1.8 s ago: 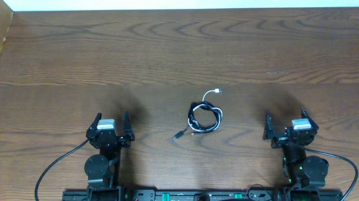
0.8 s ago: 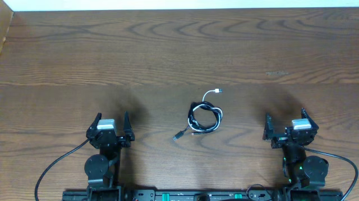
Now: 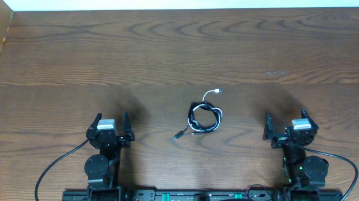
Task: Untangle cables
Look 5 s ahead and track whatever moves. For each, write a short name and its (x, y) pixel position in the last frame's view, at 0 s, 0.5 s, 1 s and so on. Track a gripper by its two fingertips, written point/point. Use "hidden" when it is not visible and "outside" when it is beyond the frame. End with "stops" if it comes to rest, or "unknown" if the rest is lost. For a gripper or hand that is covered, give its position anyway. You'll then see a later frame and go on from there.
black cable: (202, 118) (202, 118) (202, 118) (202, 118) (202, 118) (202, 118) (204, 117) (209, 109) (212, 99) (207, 98) (204, 96)
white cable: (206, 113) (206, 113) (206, 113) (206, 113) (206, 113) (206, 113) (208, 112) (213, 106) (216, 98) (210, 97) (207, 95)
robot's left gripper: (102, 113)/(127, 113) (113, 113)/(136, 116) (132, 90)/(153, 96) (157, 90)/(176, 96) (163, 93)/(179, 96) (182, 108)/(192, 107) (190, 118)/(197, 117) (203, 106)/(204, 106) (202, 98)/(203, 98) (194, 97)/(196, 97) (193, 96)/(194, 95)
robot's right gripper: (267, 114)/(299, 110) (267, 114)/(299, 110) (266, 114)/(299, 110) (256, 118)/(283, 111) (254, 110)/(279, 105) (251, 90)/(274, 88) (250, 92)/(269, 91) (248, 92)/(265, 91) (233, 97)/(246, 94) (223, 95)/(225, 95) (201, 100)/(201, 100)

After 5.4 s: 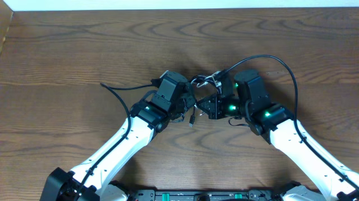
black cable: (204, 95) (205, 98) (206, 100) (205, 102) (203, 101) (203, 103) (207, 104) (209, 101) (209, 99) (209, 99) (206, 97)
white cable: (206, 93) (207, 96) (208, 99) (208, 101) (205, 100) (205, 102) (209, 103) (211, 101) (211, 99) (210, 100) (208, 97)
robot's left gripper: (193, 96)/(194, 95) (192, 96)/(193, 95) (198, 104)/(199, 103) (197, 103)/(198, 103) (195, 102)/(197, 101) (195, 101)/(196, 101) (204, 98)/(205, 98) (204, 96)/(205, 96) stops
robot's right gripper: (197, 104)/(197, 104) (196, 108)/(196, 108) (201, 97)/(201, 97) (202, 99)/(204, 99) (198, 107)/(203, 104) (197, 109)/(202, 105) (204, 106)/(211, 104) (213, 92)/(222, 92) (222, 90)/(231, 90) (222, 93)/(233, 91) (218, 100)/(228, 101)

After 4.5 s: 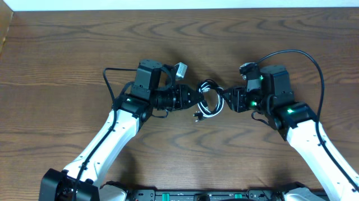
black cable: (209, 99) (206, 97) (203, 95) (202, 93) (200, 92) (199, 91) (197, 84) (202, 86) (206, 92) (217, 110) (217, 116)
white cable: (210, 100) (207, 97) (205, 95) (202, 93) (200, 91) (199, 90) (197, 82) (205, 85) (212, 91) (219, 108) (218, 114)
robot's left gripper: (203, 97)/(203, 97) (202, 93)/(203, 93) (194, 87)/(194, 85) (192, 83)/(192, 82) (191, 83)/(191, 81) (192, 83)/(192, 82) (191, 82)/(191, 81) (196, 87)/(196, 87) (193, 102)/(194, 102) (185, 106)/(190, 108) (200, 110)/(210, 113)
robot's right gripper: (222, 93)/(233, 91) (218, 100)/(228, 101) (216, 93)/(226, 96) (209, 94)/(218, 98) (210, 90)/(220, 96) (210, 93)/(219, 98) (196, 87)/(202, 91) (213, 86)/(213, 86) (235, 85)/(235, 85) (234, 105)/(234, 105) (223, 111)/(223, 111)

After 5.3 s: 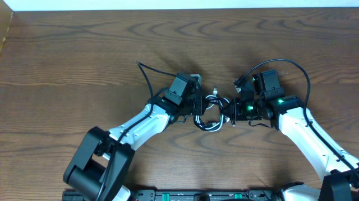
black cable: (212, 114) (211, 117) (209, 121) (207, 113) (193, 96) (186, 92) (185, 90) (179, 85) (171, 80) (180, 93) (189, 99)
white cable: (213, 112) (213, 116) (211, 119) (208, 111) (194, 95) (186, 91) (185, 91) (179, 85) (171, 78) (178, 91) (185, 99)
robot's left gripper: (201, 103)/(208, 104) (207, 106)/(213, 106) (204, 108)/(210, 109) (207, 103)/(208, 104) (185, 81)/(186, 81) (182, 79)/(183, 79) (183, 80)/(184, 79) (171, 75)/(172, 74) (154, 65)/(154, 65) (161, 84)/(161, 83) (165, 89)/(166, 88)
robot's right gripper: (223, 111)/(223, 111) (221, 115)/(221, 115) (215, 117)/(215, 117) (213, 115)/(218, 116) (212, 98)/(222, 98) (191, 101)/(198, 93) (184, 103)/(189, 96) (195, 102)/(195, 102) (220, 106)/(220, 106) (190, 110)/(199, 98) (208, 110)/(208, 110)

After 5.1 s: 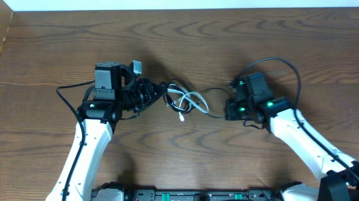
black cable: (192, 100) (193, 106) (194, 115) (198, 123) (193, 122) (189, 122) (186, 121) (187, 121) (193, 118) (205, 110) (206, 105)
white cable: (187, 102) (185, 108) (180, 118) (193, 125) (188, 123) (182, 122) (179, 121) (181, 120) (184, 116) (197, 106) (197, 103)
robot's left gripper: (165, 88)/(166, 88) (165, 87)/(166, 87) (184, 101)/(185, 101) (181, 113)/(200, 113) (154, 110)/(175, 108) (153, 105)/(166, 103) (154, 105)/(160, 104) (157, 109)/(158, 109) (174, 96)/(175, 96) (193, 86)/(194, 86) (194, 84)/(194, 84)
robot's right gripper: (228, 110)/(228, 110) (207, 101)/(220, 95) (207, 92)/(223, 88) (228, 87)/(246, 88) (228, 87)/(247, 88) (225, 90)/(244, 90) (225, 91)/(244, 91) (225, 91)/(245, 92) (215, 88)/(232, 86) (205, 92)/(222, 86) (200, 89)/(216, 79)

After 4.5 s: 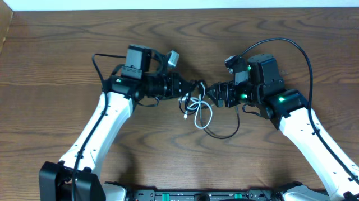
black cable: (205, 110) (206, 105) (209, 97) (215, 96) (220, 99) (220, 99) (221, 99) (224, 99) (228, 99) (230, 99) (226, 97)
white cable: (197, 106) (197, 103) (199, 97) (206, 98) (211, 103) (211, 103) (213, 103) (215, 101) (218, 98) (220, 93) (217, 93)
robot's left gripper: (193, 87)/(194, 87) (193, 84)/(194, 84) (196, 72)/(197, 71) (178, 54)/(178, 54) (184, 79)/(188, 76) (183, 89)/(201, 85) (195, 89)/(217, 87) (195, 94)/(203, 93) (206, 87)/(207, 87) (215, 83)/(215, 83) (211, 84)/(211, 84)
robot's right gripper: (206, 91)/(222, 86) (201, 89)/(216, 79) (196, 87)/(211, 88) (225, 96)/(240, 101) (230, 92)/(246, 96) (235, 92)/(252, 96) (236, 95)/(254, 98) (236, 95)/(254, 99) (231, 92)/(247, 94) (225, 92)/(235, 92) (226, 92)/(226, 92)

